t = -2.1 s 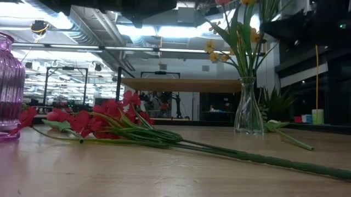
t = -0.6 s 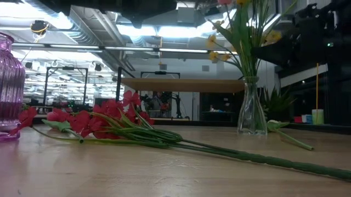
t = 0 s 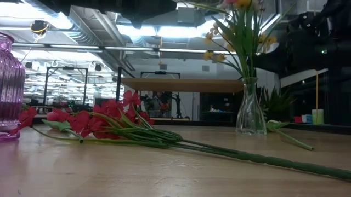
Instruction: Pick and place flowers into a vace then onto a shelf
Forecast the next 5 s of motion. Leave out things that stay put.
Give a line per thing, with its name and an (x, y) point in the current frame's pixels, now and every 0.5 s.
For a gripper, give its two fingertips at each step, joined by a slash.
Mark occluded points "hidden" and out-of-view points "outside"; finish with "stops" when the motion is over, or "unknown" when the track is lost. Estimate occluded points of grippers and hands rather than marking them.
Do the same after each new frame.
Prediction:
clear glass vase: (251, 107) (251, 107) (251, 107) (248, 107) (245, 107) (245, 107) (244, 107) (243, 107) stops
white flower bunch: (252, 50) (252, 54) (252, 54) (249, 54) (247, 54) (247, 56) (246, 58) (245, 59) stops
robot's right gripper: (248, 60)/(248, 61) (248, 63)/(248, 64) (247, 62)/(248, 65) (240, 67)/(242, 69) (244, 65)/(245, 67) (245, 69)/(245, 69) (245, 76)/(245, 76) (244, 75)/(244, 76) (242, 74)/(243, 76) (239, 69)/(241, 71) (239, 69)/(241, 70)

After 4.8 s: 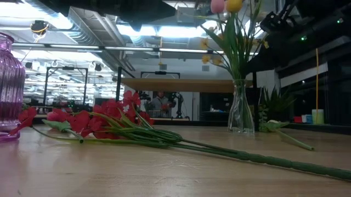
robot's left gripper: (174, 13)/(174, 13) (174, 13)/(174, 13) (174, 13)/(174, 13) (174, 13)/(174, 13) (174, 13)/(174, 13) (174, 13)/(174, 13) (174, 13)/(174, 13) (172, 10)/(172, 10) (160, 10)/(160, 10) (150, 31)/(150, 31) (149, 31)/(149, 31)
robot's right gripper: (239, 69)/(241, 70) (240, 64)/(241, 65) (243, 64)/(244, 65) (245, 68)/(245, 68) (245, 74)/(245, 74) (242, 75)/(243, 76) (246, 70)/(248, 72) (259, 63)/(259, 66) (268, 53)/(268, 53) (277, 52)/(277, 52) (276, 70)/(276, 71)

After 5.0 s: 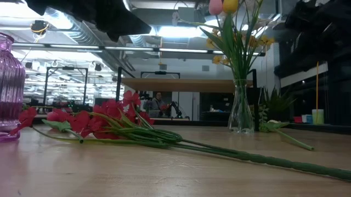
pink rose: (64, 125) (64, 125) (64, 125) (64, 125) (64, 125) (64, 125) (65, 126) (57, 128) (52, 129) (69, 116) (78, 94)
robot's left gripper: (149, 31)/(149, 31) (137, 50)/(138, 50) (112, 49)/(112, 49) (86, 66)/(87, 65) (59, 85)/(65, 85) (49, 103)/(65, 104) (53, 126)/(70, 124) (50, 130)/(64, 128) (69, 125)/(70, 125) (83, 104)/(83, 104) (88, 74)/(88, 74)
robot's right gripper: (276, 70)/(276, 71) (275, 85)/(275, 85) (266, 82)/(266, 82) (269, 86)/(269, 86) (271, 89)/(271, 89) (272, 90)/(272, 90) (272, 90)/(272, 90) (272, 90)/(272, 90) (272, 90)/(272, 90) (272, 90)/(272, 90) (271, 88)/(270, 88)

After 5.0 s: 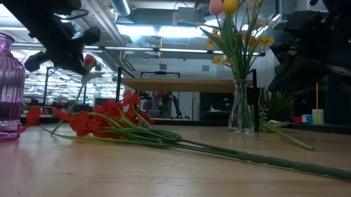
pink rose: (78, 94) (87, 57) (71, 36) (62, 26) (55, 18) (48, 11) (25, 4) (8, 4) (21, 12) (24, 13) (6, 9)
robot's left gripper: (88, 74)/(88, 74) (103, 38)/(103, 38) outside outside outside outside outside outside outside outside outside
robot's right gripper: (271, 88)/(270, 88) (263, 77)/(262, 77) (258, 65)/(258, 64) (253, 51)/(252, 51) stops

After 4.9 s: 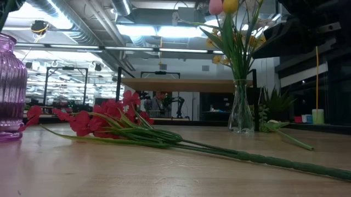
pink rose: (7, 8) (5, 11) (5, 12) (7, 14) (18, 16) stops
robot's left gripper: outside outside outside outside outside outside (84, 17)/(84, 17) (90, 46)/(90, 46) (92, 48)/(92, 48) stops
robot's right gripper: (253, 53)/(253, 53) (253, 53)/(253, 53) (253, 53)/(253, 53) (253, 53)/(253, 53) (252, 50)/(252, 50) (252, 50)/(252, 50) (256, 41)/(256, 42) (258, 36)/(258, 36) (274, 65)/(274, 65) (288, 87)/(288, 87) (284, 92)/(290, 93)

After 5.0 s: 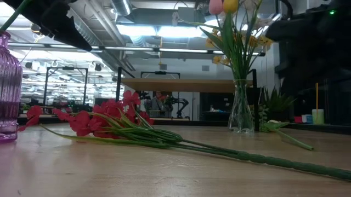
peach rose: (284, 134) (284, 134) (284, 134) (285, 135) (293, 135) (297, 127) (298, 111) (291, 85) (264, 32) (274, 3) hidden
robot's left gripper: (91, 49)/(91, 49) (90, 50)/(90, 50) (90, 50)/(90, 50) (90, 50)/(90, 50) (90, 50)/(90, 50) (90, 50)/(90, 50) (90, 50)/(90, 50) (90, 50)/(90, 50) (90, 50)/(90, 50) (107, 26)/(107, 26) outside
robot's right gripper: (284, 92)/(290, 93) (277, 109)/(287, 110) (276, 124)/(286, 124) (273, 134)/(284, 134) (281, 140)/(289, 139) (303, 137)/(303, 137) (326, 104)/(326, 104) outside (312, 27)/(312, 27) outside outside

